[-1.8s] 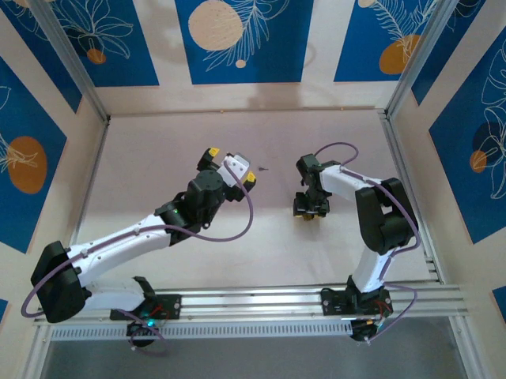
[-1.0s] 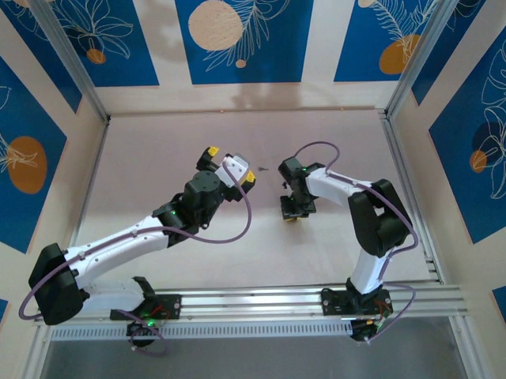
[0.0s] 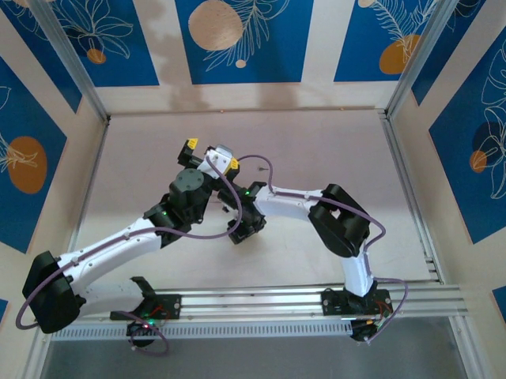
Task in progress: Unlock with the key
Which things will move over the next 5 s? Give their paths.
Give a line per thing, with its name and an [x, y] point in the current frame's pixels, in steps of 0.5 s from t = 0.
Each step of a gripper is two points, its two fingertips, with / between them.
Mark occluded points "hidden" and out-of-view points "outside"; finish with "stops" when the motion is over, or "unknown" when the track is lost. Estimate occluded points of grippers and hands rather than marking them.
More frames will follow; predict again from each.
small silver key: [263, 169] [263, 169] hidden hidden hidden hidden hidden hidden hidden hidden [278, 223]
robot's right gripper: [239, 238]/[250, 231] [245, 236]/[257, 229] [250, 233]/[261, 226] [257, 179]/[271, 175] [259, 165]/[272, 163] [259, 169]/[272, 166] [259, 169]/[265, 168] [262, 170]/[264, 170] [263, 176]/[264, 175] [275, 206]/[276, 206] [270, 221]/[280, 220]

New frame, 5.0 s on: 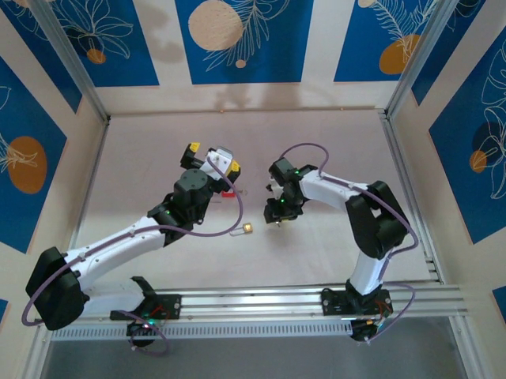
robot's left gripper: [199, 145]/[230, 160] [201, 145]/[232, 161] [202, 145]/[232, 161] [202, 145]/[232, 161] [202, 145]/[233, 161] [203, 145]/[233, 161] [203, 145]/[233, 161] [226, 165]/[250, 187] [246, 180]/[262, 205] [254, 190]/[265, 213] [257, 189]/[266, 204]
robot's right gripper: [270, 221]/[280, 220] [272, 209]/[277, 207] [272, 221]/[279, 218] [276, 217]/[281, 215] [275, 215]/[276, 214] [275, 212]/[276, 212] [276, 205]/[277, 205] [277, 196]/[278, 196] [276, 183]/[276, 182] [273, 177]/[273, 177] [263, 183]/[264, 183]

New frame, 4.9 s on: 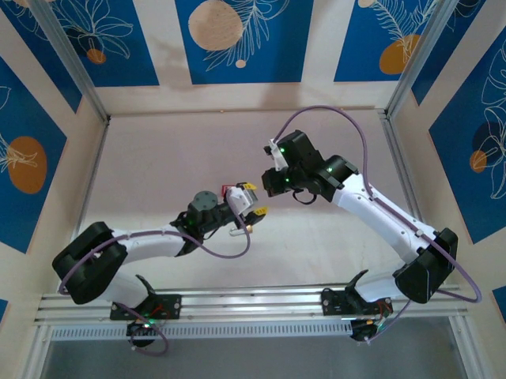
robot's left gripper: [256, 189]/[266, 205] [259, 190]/[264, 198] [260, 192]/[261, 194] [260, 193]/[260, 193] [260, 193]/[260, 193] [261, 194]/[261, 194] [261, 196]/[261, 196] [261, 198]/[261, 198] stops
robot's right gripper: [265, 181]/[266, 181] [261, 186]/[262, 186] [261, 186]/[261, 186] [262, 186]/[263, 186] [270, 188]/[271, 188] [267, 189]/[273, 188] [259, 196]/[268, 194] [260, 195]/[269, 192] [262, 193]/[270, 192] [263, 192]/[271, 191] [266, 192]/[274, 191]

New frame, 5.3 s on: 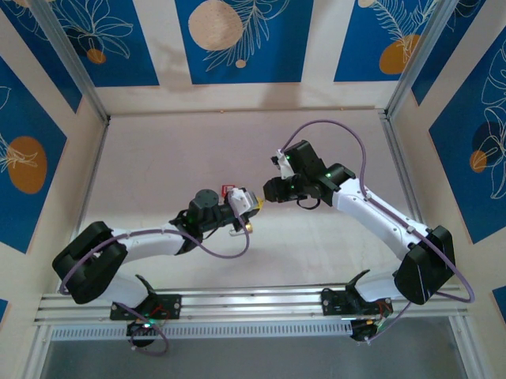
small silver key: [263, 201] [259, 207] [253, 212] [252, 214] [251, 215] [250, 216] [250, 216] [249, 213] [259, 208] [271, 203] [291, 202]
robot's left gripper: [261, 202]/[261, 202] [255, 207]/[255, 207] [249, 214]/[249, 214] [249, 216]/[249, 216] [249, 218]/[249, 218] [248, 219]/[248, 219] [247, 219]/[247, 219] [248, 214]/[248, 219] [243, 199]/[246, 220] [239, 203]/[243, 217] [255, 211]/[257, 223]
robot's right gripper: [267, 193]/[275, 191] [278, 202]/[286, 198] [262, 211]/[267, 205] [255, 216]/[258, 211] [254, 214]/[254, 212] [253, 214]/[253, 214] [251, 215]/[252, 214] [251, 214]/[252, 214] [256, 209]/[256, 209] [273, 200]/[274, 199] [298, 198]/[299, 198]

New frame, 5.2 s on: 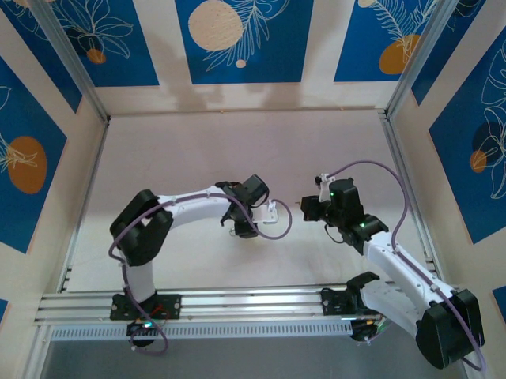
robot's left gripper: [251, 219]/[252, 232] [250, 223]/[251, 233] [247, 225]/[248, 232] [246, 224]/[247, 232] [243, 223]/[245, 234] [241, 223]/[243, 234] [245, 227]/[246, 234] [244, 227]/[246, 234] [245, 228]/[247, 235] [245, 229]/[247, 234] [257, 213]/[258, 218]

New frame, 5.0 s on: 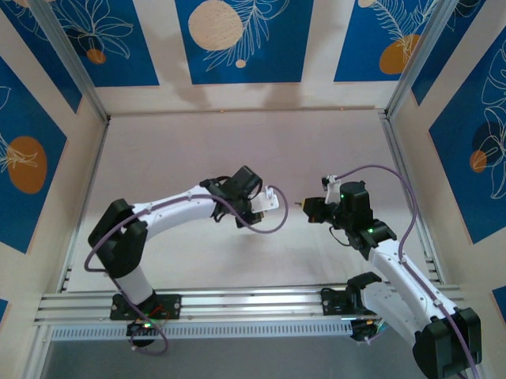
brass padlock: hidden hidden hidden hidden hidden hidden [285, 203] [285, 203] [283, 204] [273, 211] [264, 218]
small silver key: [300, 204] [291, 206] [284, 208] [282, 211] hidden hidden [293, 207] [311, 206] [321, 205] stops
robot's left gripper: [257, 213]/[258, 218] [263, 209]/[264, 214] [266, 208]/[267, 213] [267, 210]/[267, 215] [266, 212]/[267, 216] [266, 212]/[267, 216] [267, 205]/[269, 215] [285, 185]/[289, 202] [285, 175]/[293, 189] [273, 186]/[279, 197] [254, 200]/[260, 210]
robot's right gripper: [304, 201]/[304, 201] [292, 204]/[293, 204] [285, 207]/[285, 207] [283, 210]/[283, 210] [283, 210]/[284, 210] [282, 212]/[282, 212] [295, 204]/[295, 204] [314, 203]/[315, 203] [325, 206]/[326, 206] stops

